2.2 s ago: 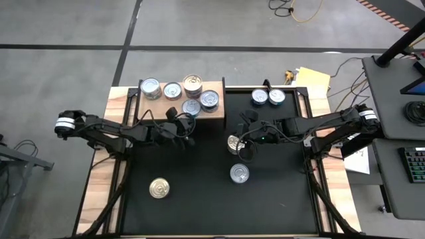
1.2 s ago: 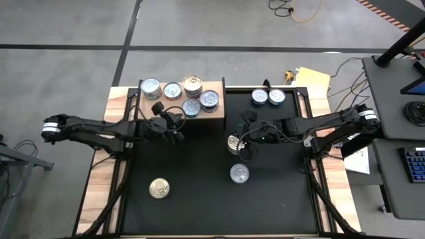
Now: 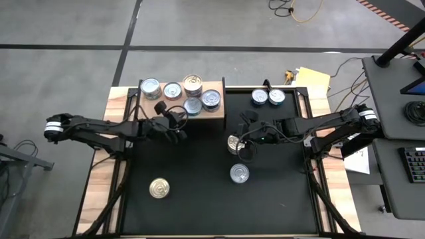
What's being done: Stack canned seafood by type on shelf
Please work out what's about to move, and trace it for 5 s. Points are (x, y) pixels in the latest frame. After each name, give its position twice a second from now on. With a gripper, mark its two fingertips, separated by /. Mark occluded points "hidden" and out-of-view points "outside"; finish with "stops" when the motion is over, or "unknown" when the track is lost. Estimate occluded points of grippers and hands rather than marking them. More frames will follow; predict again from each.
green-label tuna can: (240, 174) (240, 174) (240, 174) (240, 174) (240, 174) (240, 174) (240, 174) (237, 175) (230, 177) (227, 179) (226, 179)
left gripper: (185, 114)/(187, 116) (190, 141)/(191, 143) (181, 156)/(181, 158) (175, 164)/(175, 167) (172, 165)/(172, 167) (172, 168)/(172, 171) (173, 172)/(173, 175) (172, 175)/(172, 178) (181, 177)/(181, 180) (193, 181)/(193, 184) (204, 180)/(204, 182)
right gripper: (234, 133)/(236, 135) (238, 135)/(239, 137) (243, 147)/(244, 149) (248, 158)/(249, 161) (253, 169)/(253, 172) (253, 172)/(253, 174) (251, 172)/(252, 175) (247, 172)/(247, 175) (239, 172)/(239, 175) (235, 171)/(236, 174) (238, 173)/(239, 176)

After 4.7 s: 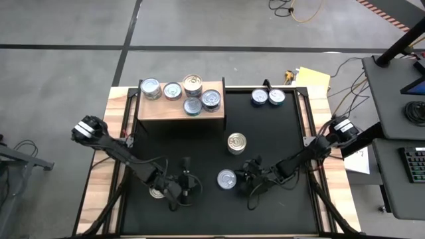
left gripper: (198, 181)/(198, 184) (209, 179)/(209, 181) (213, 179)/(213, 181) (216, 179)/(216, 182) stops
right gripper: (234, 171)/(235, 173) (241, 175)/(242, 177) (241, 175)/(242, 178) (240, 175)/(241, 178) (239, 176)/(240, 179) (236, 178)/(239, 181) (234, 179)/(239, 182) (233, 179)/(238, 184) (231, 179)/(236, 185) stops

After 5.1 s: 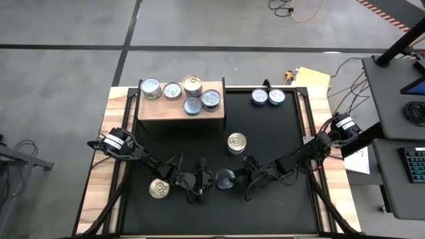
green-label tuna can: (224, 179) (224, 179) (224, 178) (225, 178) (225, 178) (225, 179) (224, 178) (234, 174) (240, 166) (234, 161) (223, 168)
left gripper: (216, 180)/(216, 183) (217, 180)/(217, 183) (217, 180)/(217, 183) (218, 179)/(218, 182) (218, 180)/(218, 183) (218, 181)/(218, 183) (218, 181)/(218, 183) (211, 177)/(211, 180) (204, 171)/(204, 173) (203, 163)/(203, 169) (206, 161)/(205, 176)
right gripper: (228, 179)/(234, 185) (227, 179)/(233, 184) (225, 180)/(232, 184) (226, 179)/(232, 183) (229, 177)/(232, 183) (226, 181)/(230, 184) (225, 182)/(229, 183) (234, 178)/(237, 174) (241, 171)/(243, 163) (236, 166)/(238, 160) (225, 173)/(227, 166)

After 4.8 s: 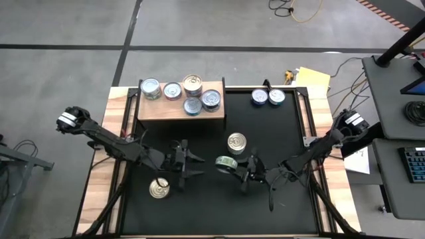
green-label tuna can: (226, 165) (218, 172) (209, 175) (209, 174) (207, 174) (205, 174) (203, 174) (205, 168) (207, 162) (204, 157) (195, 152)
left gripper: (205, 161)/(205, 173) (208, 162)/(206, 181) (209, 163)/(206, 181) (207, 168)/(205, 179) (205, 170)/(203, 178) (203, 172)/(201, 177) (201, 173)/(199, 177) (198, 169)/(194, 175) (196, 164)/(190, 174) (188, 153)/(183, 166) (175, 134)/(173, 149)
right gripper: (227, 170)/(230, 163) (221, 177)/(223, 170) (212, 179)/(213, 171) (212, 179)/(213, 171) (210, 178)/(211, 174) (208, 177)/(210, 176) (206, 175)/(208, 179) (208, 170)/(209, 174) (209, 165)/(211, 169) (207, 159)/(208, 163) (197, 152)/(199, 157)

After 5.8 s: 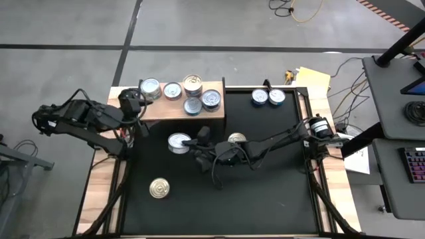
green-label tuna can: (179, 143) (174, 131) (168, 122) (167, 116) (169, 115) (169, 115) (169, 115) (169, 114) stops
left gripper: (153, 102)/(158, 123) (135, 90)/(142, 110) (130, 87)/(137, 106) (131, 88)/(138, 108) (132, 89)/(139, 108) (135, 90)/(141, 109) stops
right gripper: (182, 141)/(184, 147) (177, 129)/(179, 136) (170, 121)/(172, 127) (168, 116)/(170, 122) (169, 115)/(172, 121) (170, 115)/(172, 121) (170, 114)/(172, 120) (170, 113)/(172, 119) (170, 113)/(172, 119) (171, 109)/(169, 117) (173, 105)/(169, 114)

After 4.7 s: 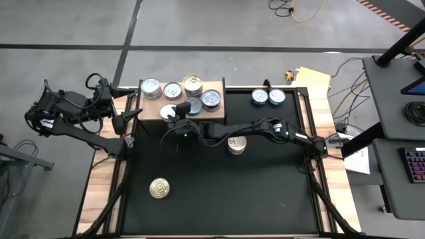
left gripper: (136, 90)/(142, 110) (136, 90)/(142, 110) (137, 90)/(143, 110) (140, 91)/(146, 111) (146, 97)/(151, 117) (155, 117)/(156, 134) (158, 122)/(158, 137) (159, 120)/(163, 134) (161, 114)/(171, 125) (172, 120)/(180, 131) (179, 128)/(186, 141)
right gripper: (172, 108)/(168, 116) (173, 107)/(171, 115) (173, 110)/(173, 116) (174, 107)/(174, 115) (175, 106)/(175, 114) (175, 106)/(175, 114) (175, 106)/(175, 114) (180, 106)/(181, 116) (193, 105)/(194, 119) (210, 122)/(211, 133) (215, 141)/(216, 150)

